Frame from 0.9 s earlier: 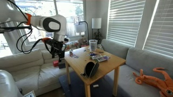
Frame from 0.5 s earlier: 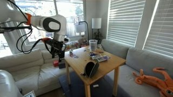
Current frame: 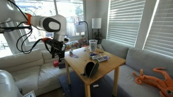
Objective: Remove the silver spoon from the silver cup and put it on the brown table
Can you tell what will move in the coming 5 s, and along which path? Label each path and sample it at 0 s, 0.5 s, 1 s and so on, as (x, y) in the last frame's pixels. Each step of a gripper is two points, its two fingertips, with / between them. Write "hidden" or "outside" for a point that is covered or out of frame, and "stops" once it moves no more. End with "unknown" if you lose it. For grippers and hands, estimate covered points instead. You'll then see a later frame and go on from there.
gripper: (60, 62)/(54, 58) (60, 62)/(54, 58) (69, 53)/(62, 52) (86, 39)/(78, 40) (92, 38)/(84, 39) (90, 33)/(83, 34) (93, 29)/(87, 31) (95, 33)/(89, 35) (95, 35)/(88, 36) (98, 37)/(92, 37) (99, 40)/(94, 39)

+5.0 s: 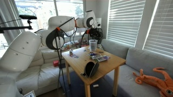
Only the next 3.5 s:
silver spoon: (93, 45) (93, 45) (93, 45) (93, 42) (92, 39) (91, 36) (87, 48) (80, 57)
gripper: (99, 40)/(94, 39) (99, 41)/(96, 41) (97, 41)/(97, 41) (96, 37)/(95, 37) (96, 33)/(96, 33) (95, 26)/(94, 26) (93, 44)/(93, 44) (84, 52)/(83, 52)

